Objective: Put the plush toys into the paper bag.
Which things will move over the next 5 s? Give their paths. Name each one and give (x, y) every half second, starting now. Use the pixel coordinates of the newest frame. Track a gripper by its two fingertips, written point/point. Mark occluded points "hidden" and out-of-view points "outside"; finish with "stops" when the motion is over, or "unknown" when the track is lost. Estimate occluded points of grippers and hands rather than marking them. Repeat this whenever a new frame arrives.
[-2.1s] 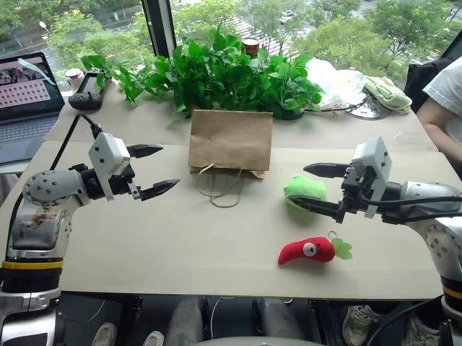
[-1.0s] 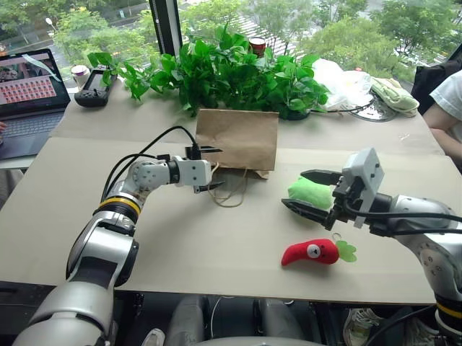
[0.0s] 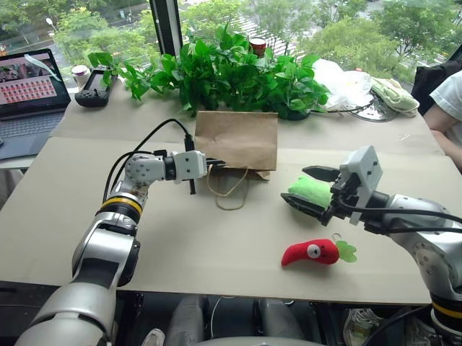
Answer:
brown paper bag: (236, 144) (226, 165) (229, 163) (232, 161) (232, 159) (230, 157) (232, 155) (233, 153) stops
green plush toy: (310, 193) (308, 196) (309, 196) (309, 194) (307, 193) (307, 193) (308, 193) (308, 194) (311, 193) (305, 182) (298, 172)
left gripper: (225, 161)/(226, 164) (214, 171)/(215, 174) (219, 163)/(219, 166) (223, 155)/(224, 158) (222, 140)/(222, 143) (219, 124)/(219, 127) (217, 126)/(218, 128) (216, 127)/(217, 130) (218, 128)/(218, 131) stops
right gripper: (302, 169)/(280, 195) (290, 178)/(269, 201) (272, 185)/(259, 200) (252, 190)/(248, 195) (245, 192)/(243, 195) (248, 192)/(245, 196) (269, 188)/(262, 196) (290, 185)/(279, 197) (303, 184)/(291, 198) (299, 176)/(287, 187) (295, 167)/(282, 177)

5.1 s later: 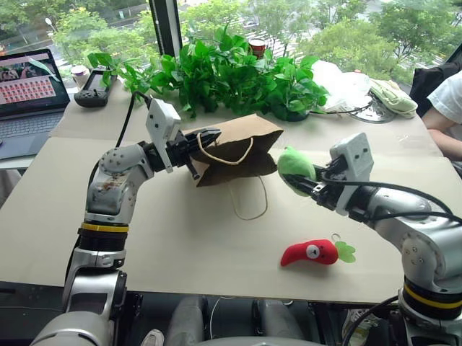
green plush toy: (297, 170) (266, 177) (249, 169) hidden hidden (234, 152) stops
red chili plush toy: (318, 252) (317, 252) (317, 252) (317, 252) (317, 252) (318, 252) (319, 253) (319, 252) (319, 251) (300, 224) (254, 169)
left gripper: (221, 130)/(221, 133) (222, 131)/(223, 134) (224, 133)/(224, 136) (227, 135)/(228, 138) stops
right gripper: (294, 165)/(282, 175) (262, 171)/(254, 185) (240, 161)/(240, 172) (233, 155)/(229, 167) (226, 151)/(217, 165) (239, 146)/(227, 164) (281, 172)/(273, 196) (324, 223)/(314, 252) (329, 240)/(323, 262) (306, 221)/(303, 228) (258, 169)/(254, 177)

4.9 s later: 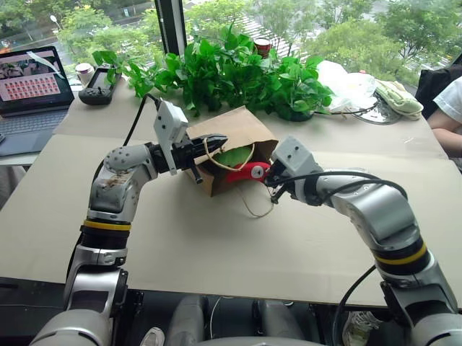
brown paper bag: (231, 149) (228, 150) (225, 150) (227, 150) (228, 149) (229, 149) (229, 150) (229, 150) (229, 150) (229, 150) (222, 150)
red chili plush toy: (261, 172) (243, 168) (228, 167) (241, 194) (260, 232) (267, 246) (267, 243) (267, 241) (265, 174) (228, 172) hidden
right gripper: (266, 171)/(263, 180) (241, 162)/(236, 174) (221, 154)/(213, 169) (233, 161)/(224, 180) (251, 175)/(240, 197) (271, 191)/(258, 214) (273, 212)/(265, 227) (275, 233)/(272, 240) (272, 172)/(269, 177) (224, 172)/(220, 178) (200, 174)/(196, 181)

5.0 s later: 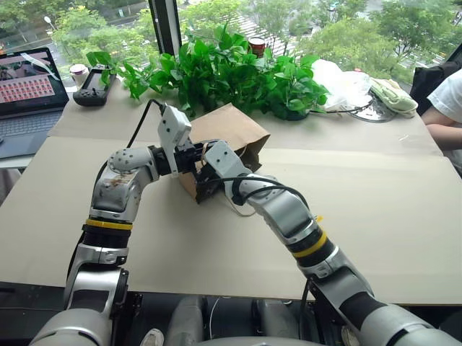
brown paper bag: (222, 150) (225, 151) (225, 151) (225, 151) (226, 151) (231, 152) (242, 159) (253, 165) stops
green plush toy: hidden (227, 158) (227, 158) (227, 158) (228, 158) (233, 159) (243, 163) (253, 167) stops
red chili plush toy: hidden (221, 178) (223, 178) (223, 180) (224, 179) (231, 175) (245, 170) (258, 165) stops
left gripper: (227, 141)/(228, 143) (230, 141)/(230, 144) (230, 142)/(230, 145) (230, 142)/(230, 145) (230, 142)/(231, 145) (230, 141)/(230, 144) (228, 139)/(228, 142) (226, 137)/(227, 139) (222, 132)/(232, 136) (218, 131)/(236, 140) (208, 154)/(225, 169)
right gripper: (200, 174)/(196, 181) (221, 167)/(213, 184) (238, 175)/(229, 193) (240, 197)/(234, 212) (241, 200)/(239, 204) (253, 187)/(251, 191) (266, 171)/(264, 174) (278, 155)/(276, 158) (284, 141)/(267, 155) (287, 131)/(259, 155) (277, 180)/(266, 193)

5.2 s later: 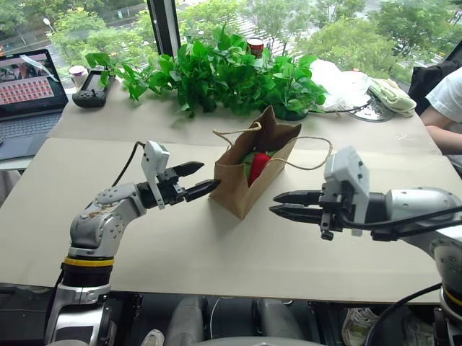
brown paper bag: (252, 165) (248, 163) (248, 161) (248, 159) (247, 157) (244, 154) (234, 192) (234, 208) (240, 208) stops
left gripper: (204, 164)/(221, 181) (216, 172)/(232, 195) (220, 175)/(240, 193) (222, 171)/(238, 184) (225, 166)/(234, 174) (225, 161)/(229, 164) (209, 189)/(211, 193) (210, 200)/(212, 204) (218, 199)/(220, 204) (214, 193)/(217, 207) (192, 176)/(195, 204)
right gripper: (273, 199)/(269, 208) (251, 172)/(250, 174) (240, 162)/(239, 164) (250, 164)/(248, 166) (264, 166)/(263, 169) (302, 149)/(302, 151) (310, 144)/(309, 146) (315, 160)/(315, 162) (318, 179)/(318, 182) stops

